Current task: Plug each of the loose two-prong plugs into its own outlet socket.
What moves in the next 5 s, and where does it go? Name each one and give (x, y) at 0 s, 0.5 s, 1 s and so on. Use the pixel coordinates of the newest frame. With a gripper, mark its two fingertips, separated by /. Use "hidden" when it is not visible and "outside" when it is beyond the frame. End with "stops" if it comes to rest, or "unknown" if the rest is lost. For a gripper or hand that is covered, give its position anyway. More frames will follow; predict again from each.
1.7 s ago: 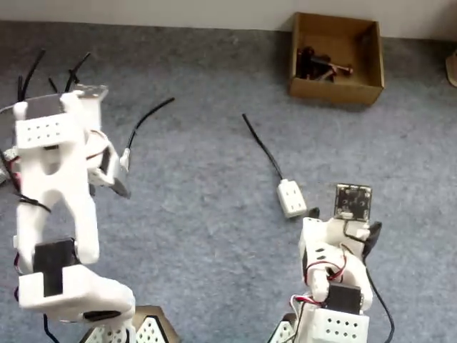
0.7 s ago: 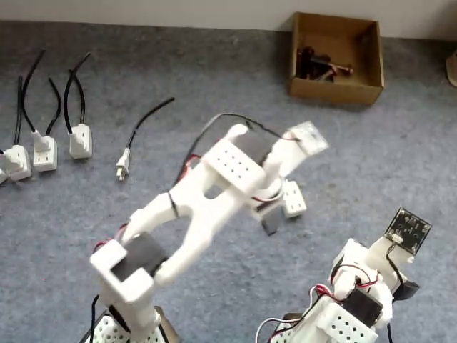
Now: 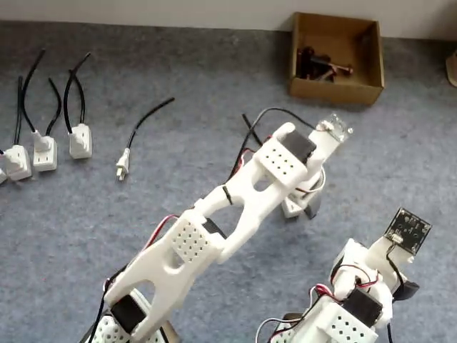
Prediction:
white outlet socket with black cord: (288, 190) (287, 190) (287, 189) (283, 190) (264, 180) (238, 165) (228, 163) (224, 162) stops
left gripper: (283, 203)/(311, 219) (278, 191)/(312, 203) (274, 187)/(308, 195) (273, 188)/(298, 193) (255, 177)/(276, 181) (229, 161)/(251, 166) (219, 160)/(244, 166) (219, 149)/(247, 155) (217, 134)/(242, 140) (201, 129)/(223, 135) (175, 141)/(196, 146)
right gripper: (364, 247)/(418, 287) (364, 247)/(418, 287) (364, 247)/(418, 287) (364, 247)/(418, 287) (364, 247)/(418, 287) (364, 247)/(418, 287) (364, 247)/(418, 287) (364, 247)/(418, 287) (363, 247)/(418, 286) (346, 242)/(405, 272) (329, 233)/(392, 251)

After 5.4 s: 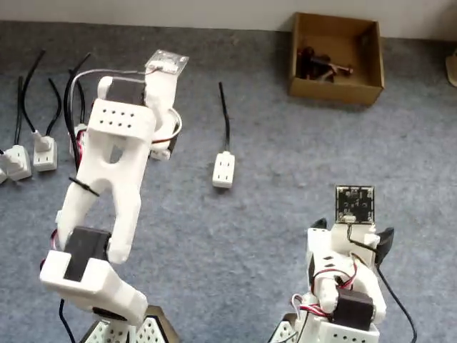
left gripper: (148, 155)/(169, 159) (136, 182)/(159, 185) (107, 193)/(128, 194) (80, 203)/(100, 202) (61, 205)/(80, 202) (42, 208)/(61, 202) (38, 210)/(56, 204) (31, 214)/(49, 207) (27, 216)/(44, 208) (26, 207)/(42, 198) (26, 207)/(42, 198)
right gripper: (324, 219)/(392, 228) (303, 207)/(356, 192) (242, 198)/(288, 177) (186, 189)/(226, 164) (150, 178)/(191, 159) (114, 167)/(156, 155) (111, 160)/(153, 161) (107, 175)/(146, 174) (102, 174)/(139, 168) (104, 174)/(140, 167) (110, 168)/(143, 164)

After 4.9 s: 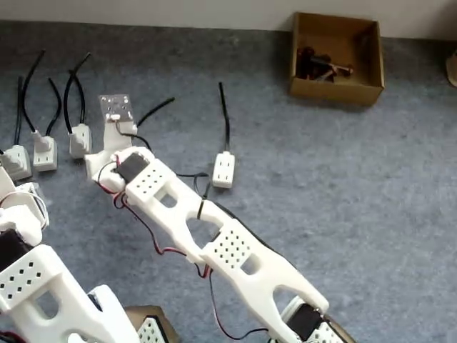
white two-prong plug with black cord: (132, 142) (132, 142) (134, 146) (137, 150) (139, 153) hidden hidden hidden (230, 178) (254, 184) (257, 189)
left gripper: (26, 207)/(42, 198) (26, 207)/(42, 198) (26, 207)/(42, 198) (26, 207)/(42, 198) (27, 207)/(42, 198) (29, 205)/(44, 196) (35, 199)/(51, 192) (40, 193)/(57, 186) (47, 190)/(64, 183) (50, 190)/(66, 185) (56, 190)/(73, 185)
right gripper: (109, 169)/(143, 164) (114, 164)/(143, 162) (120, 168)/(142, 166) (126, 171)/(141, 170) (136, 175)/(145, 173) (160, 178)/(168, 172) (180, 178)/(188, 171) (207, 191)/(215, 184) (247, 204)/(254, 196) (268, 211)/(276, 204) (271, 216)/(278, 209)

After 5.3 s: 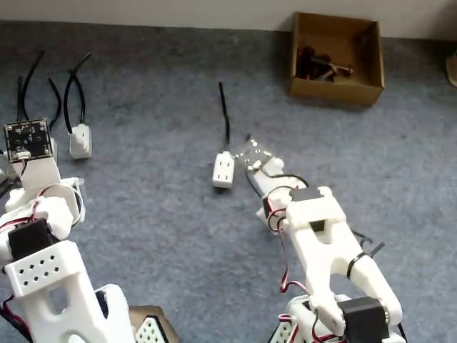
white two-prong plug with black cord: (258, 191) (258, 191) (258, 191) (258, 191) (258, 191) (258, 192) (256, 192) (256, 191) (258, 180) (251, 166) (238, 151)
left gripper: (59, 190)/(76, 186) (61, 191)/(78, 186) (61, 191)/(79, 186) (61, 191)/(79, 186) (61, 191)/(79, 186) (62, 191)/(79, 187) (63, 193)/(80, 188) (64, 193)/(81, 189) (79, 190)/(97, 188) (106, 188)/(123, 190) (134, 190)/(148, 195)
right gripper: (272, 219)/(280, 212) (272, 219)/(280, 212) (272, 222)/(281, 214) (272, 221)/(280, 213) (271, 221)/(280, 213) (270, 220)/(279, 213) (269, 220)/(277, 212) (269, 217)/(277, 210) (272, 209)/(280, 201) (262, 198)/(270, 192) (243, 188)/(252, 183)

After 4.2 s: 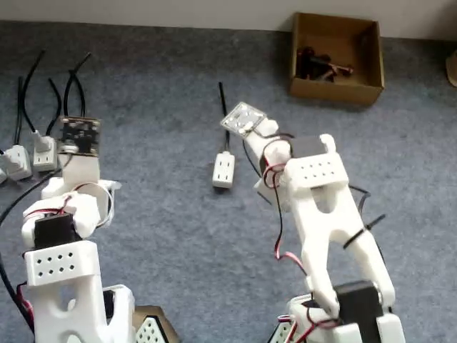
white two-prong plug with black cord: (259, 174) (246, 160) (233, 146) (235, 141) (241, 138) (247, 136) (240, 137) (240, 136) (246, 137) (250, 165) (252, 170)
left gripper: (90, 187)/(108, 188) (117, 189)/(133, 192) (144, 191)/(158, 196) (163, 193)/(174, 199) (179, 195)/(188, 200) (196, 197)/(201, 202) (216, 215)/(221, 220) (229, 217)/(233, 221) (223, 194)/(227, 197) (203, 164)/(207, 166) (199, 158)/(203, 160)
right gripper: (273, 204)/(281, 197) (254, 194)/(263, 188) (235, 184)/(244, 179) (230, 181)/(240, 176) (228, 179)/(239, 174) (226, 177)/(238, 171) (218, 177)/(230, 172) (217, 176)/(229, 171) (220, 174)/(232, 169) (213, 180)/(227, 175) (214, 181)/(228, 177)

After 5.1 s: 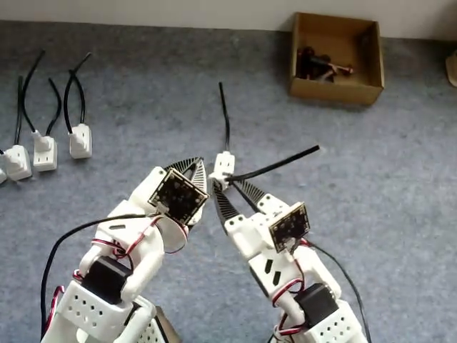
white two-prong plug with black cord: (253, 170) (261, 166) (269, 163) (274, 161) (275, 162) (276, 163) (272, 178) (269, 193) (270, 195) (282, 193) (286, 176)
left gripper: (199, 158)/(203, 160) (198, 163)/(201, 166) (196, 168)/(200, 171) (200, 173)/(204, 177) (213, 178)/(216, 182) (225, 183)/(229, 188) (225, 176)/(228, 179) (221, 167)/(225, 169) (217, 163)/(221, 165) (186, 157)/(190, 158) (143, 151)/(147, 151)
right gripper: (215, 181)/(228, 177) (222, 175)/(236, 171) (230, 169)/(243, 165) (233, 165)/(247, 160) (231, 162)/(244, 158) (228, 159)/(242, 156) (227, 163)/(240, 157) (226, 166)/(238, 159) (228, 169)/(240, 163) (242, 168)/(254, 163) (247, 164)/(259, 160)

